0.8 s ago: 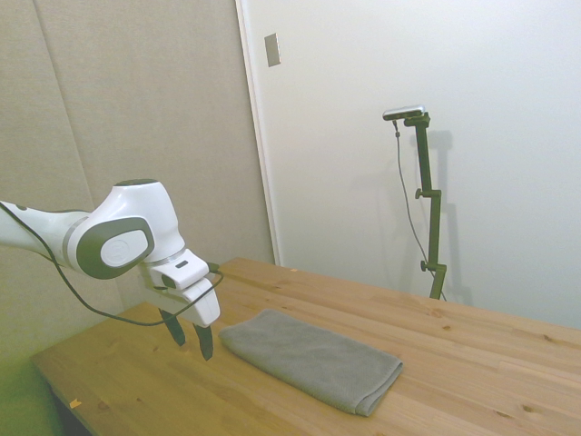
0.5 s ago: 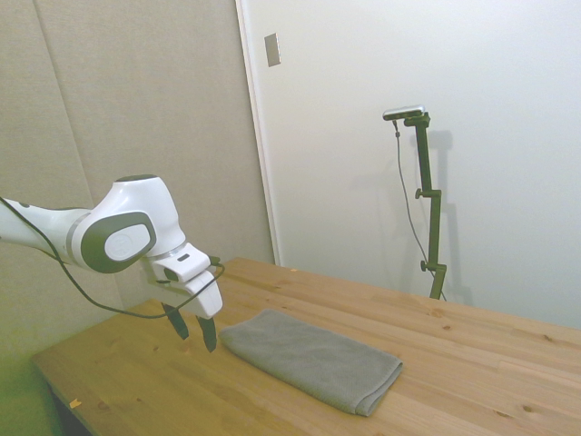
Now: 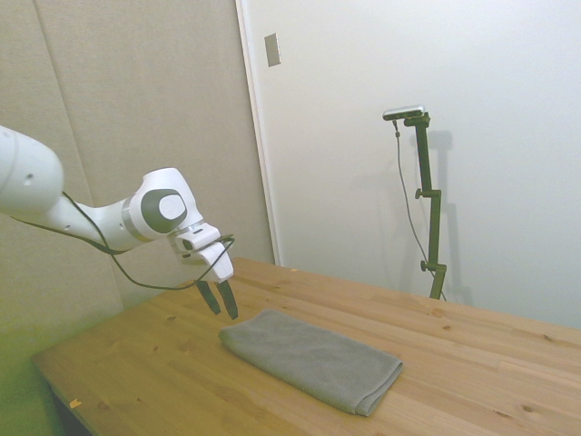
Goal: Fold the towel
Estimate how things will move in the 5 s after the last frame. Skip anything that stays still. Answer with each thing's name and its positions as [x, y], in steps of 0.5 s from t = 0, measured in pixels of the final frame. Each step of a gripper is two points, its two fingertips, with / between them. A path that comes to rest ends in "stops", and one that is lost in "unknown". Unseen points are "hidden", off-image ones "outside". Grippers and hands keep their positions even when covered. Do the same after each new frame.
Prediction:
gray towel: [311, 359] [311, 359] [311, 359] [311, 359] [312, 358] [312, 358] [313, 358] [312, 354] [313, 348] [326, 351] [337, 362]
gripper: [234, 316]/[218, 311] [241, 306]/[229, 309] [243, 315]/[233, 320] [254, 322]/[245, 327] [260, 324]/[249, 329] [258, 327]/[248, 330] [254, 330]/[249, 333] [256, 314]/[256, 315] [274, 301]/[274, 301] [302, 311]/[302, 311] [334, 340]/[334, 340]

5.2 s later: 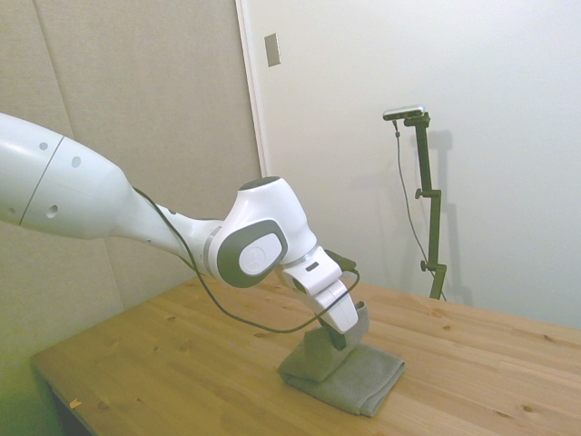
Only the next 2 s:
gripper: [340, 345]/[340, 345] [346, 352]/[346, 352] [353, 349]/[343, 341] [302, 354]/[285, 339] [227, 363]/[206, 346]

